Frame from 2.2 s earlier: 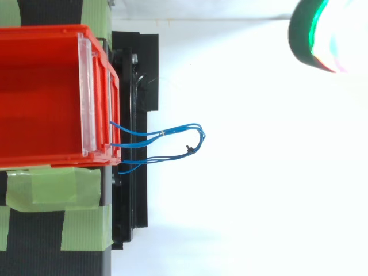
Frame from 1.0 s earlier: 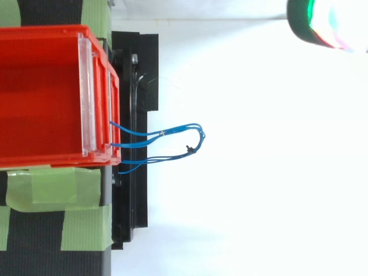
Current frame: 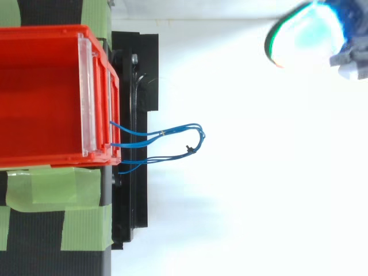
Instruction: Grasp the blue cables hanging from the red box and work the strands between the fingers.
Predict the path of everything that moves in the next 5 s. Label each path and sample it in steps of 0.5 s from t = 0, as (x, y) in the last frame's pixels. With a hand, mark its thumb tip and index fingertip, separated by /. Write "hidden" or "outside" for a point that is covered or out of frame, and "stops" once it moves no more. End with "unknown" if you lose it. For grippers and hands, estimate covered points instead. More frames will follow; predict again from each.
five-fingered robot hand: (367, 109)/(280, 56) (367, 106)/(271, 65) (367, 98)/(258, 62) (357, 107)/(239, 74) (352, 111)/(235, 72) (335, 119)/(224, 71) (312, 127)/(208, 70) (273, 138)/(183, 81) (250, 151)/(168, 91) (246, 162)/(164, 97) (237, 174)/(159, 104)

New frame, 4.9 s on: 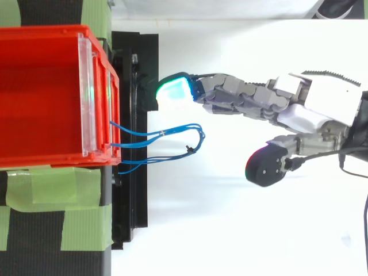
blue cable bundle: (162, 144) (162, 144) (162, 144) (162, 146) (161, 149) (161, 151) (161, 153) (160, 154) (160, 159) (161, 163) (162, 166)
five-fingered robot hand: (242, 170)/(162, 101) (215, 189)/(145, 116) (209, 189)/(142, 124) (210, 195)/(140, 129) (213, 204)/(136, 134) (214, 209)/(134, 137) (213, 209)/(132, 137) (213, 209)/(131, 136) (211, 214)/(128, 141) (210, 217)/(126, 143) (209, 217)/(126, 144)

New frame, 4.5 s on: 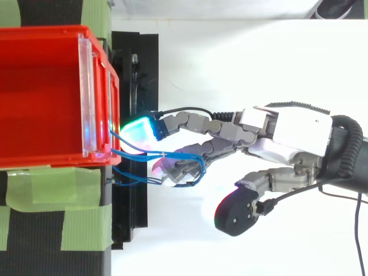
blue cable bundle: (161, 163) (162, 166) (163, 169) (167, 172) (171, 175) (175, 170) (175, 163) stops
five-fingered robot hand: (210, 217)/(126, 143) (209, 217)/(126, 144) (209, 217)/(126, 144) (208, 217)/(126, 146) (208, 217)/(125, 147) (208, 218)/(125, 149) (208, 219)/(126, 151) (207, 219)/(127, 154) (207, 220)/(129, 159) (204, 220)/(133, 173) (194, 218)/(134, 172)

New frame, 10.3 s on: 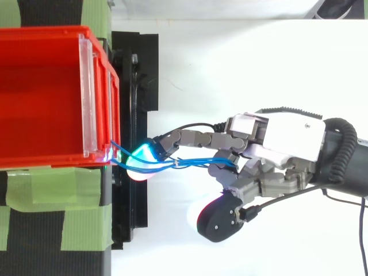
five-fingered robot hand: (194, 221)/(135, 173) (194, 220)/(135, 172) (194, 220)/(135, 172) (194, 219)/(135, 172) (194, 219)/(135, 171) (194, 219)/(135, 171) (194, 219)/(135, 171) (194, 221)/(136, 174) (190, 219)/(136, 177) (185, 218)/(135, 180) (182, 208)/(137, 177)

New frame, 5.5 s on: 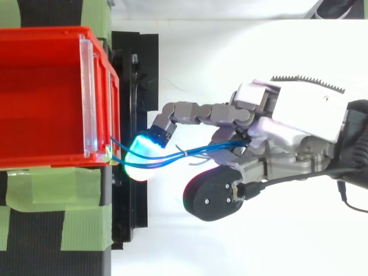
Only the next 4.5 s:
blue cable bundle: (181, 154) (186, 150) (191, 145) (198, 136) (208, 122) (211, 118) (211, 116) (213, 113) stops
five-fingered robot hand: (181, 195)/(139, 174) (184, 190)/(147, 180) (194, 184)/(158, 179) (223, 165)/(182, 169) (244, 148)/(198, 153) (243, 139)/(204, 144) (238, 131)/(210, 138) (230, 120)/(211, 132) (225, 120)/(211, 132) (219, 119)/(204, 129)

